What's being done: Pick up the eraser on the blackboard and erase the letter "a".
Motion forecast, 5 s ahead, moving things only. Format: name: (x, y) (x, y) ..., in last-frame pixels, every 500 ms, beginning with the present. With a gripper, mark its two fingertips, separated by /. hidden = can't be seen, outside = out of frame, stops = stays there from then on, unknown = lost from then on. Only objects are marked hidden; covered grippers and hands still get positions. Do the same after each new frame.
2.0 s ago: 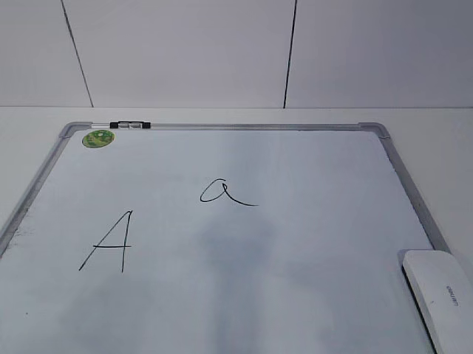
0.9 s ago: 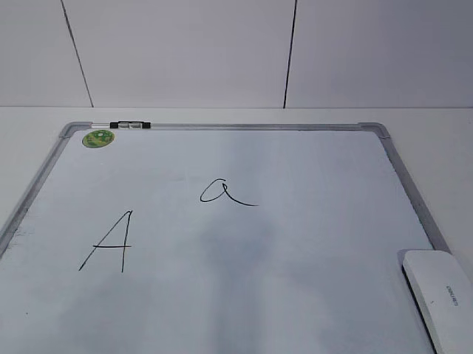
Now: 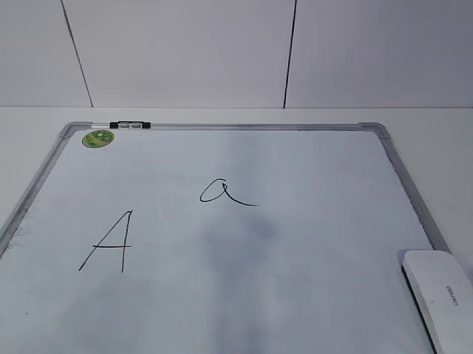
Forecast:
right gripper: outside outside outside outside outside outside (453, 288)/(472, 279) (442, 302)/(472, 292) (438, 310)/(472, 299) (431, 310)/(472, 299) (429, 306)/(472, 294)

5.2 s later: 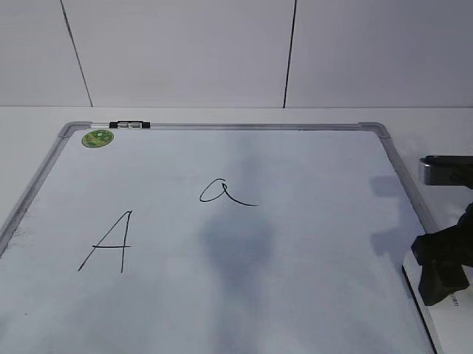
right gripper: (428, 305)/(472, 293) (424, 297)/(472, 285) (423, 307)/(472, 294) (419, 310)/(472, 296) stops

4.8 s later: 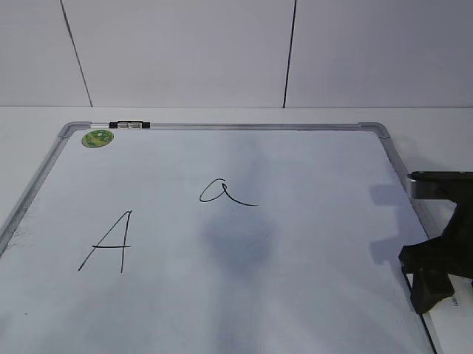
white board eraser: (447, 304) (446, 299) (452, 284) (449, 267) (447, 253) (446, 251) stops
left gripper: outside outside outside outside outside outside (7, 192)/(0, 193) (17, 198)/(0, 199) (23, 201)/(1, 203) (23, 202)/(4, 206) (25, 208)/(9, 212)
right gripper: (419, 313)/(472, 298) (418, 308)/(472, 292) (424, 296)/(472, 281) (422, 279)/(472, 263) (419, 265)/(472, 249) (418, 263)/(472, 247) stops

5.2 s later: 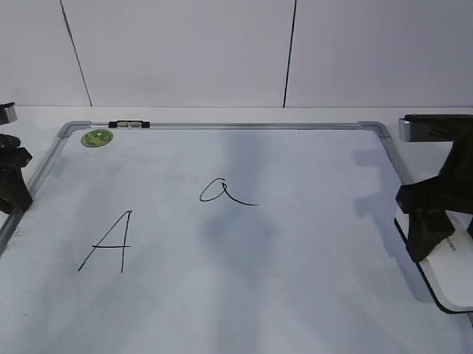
white board eraser: (444, 249) (443, 249) (426, 223) (336, 178) (275, 175) (260, 184) (256, 187) (239, 195) (215, 206) (239, 183) (217, 169)
right gripper: (416, 262)/(472, 245) (415, 261)/(472, 244) (398, 235)/(462, 224) (311, 188)/(363, 174) (254, 184)/(299, 170) (239, 192)/(282, 178) (235, 197)/(278, 180) (219, 206)/(259, 184) (194, 217)/(233, 191) (218, 193)/(258, 169) (194, 178)/(238, 153)

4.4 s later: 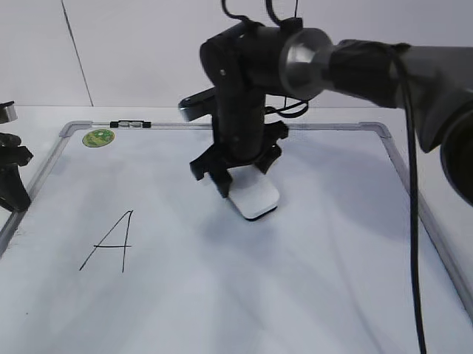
white board eraser: (245, 187) (223, 173) (201, 158) (221, 150) (356, 164) (399, 187) (400, 189) (398, 189) (399, 195) (400, 201) (400, 201)
right gripper: (225, 197)/(264, 174) (201, 182)/(243, 158) (177, 167)/(223, 141) (194, 160)/(240, 132) (328, 175)/(381, 154) (372, 193)/(426, 183) (372, 194)/(426, 188) (371, 193)/(423, 187) (372, 192)/(423, 187) (374, 188)/(423, 185) (377, 166)/(426, 161)

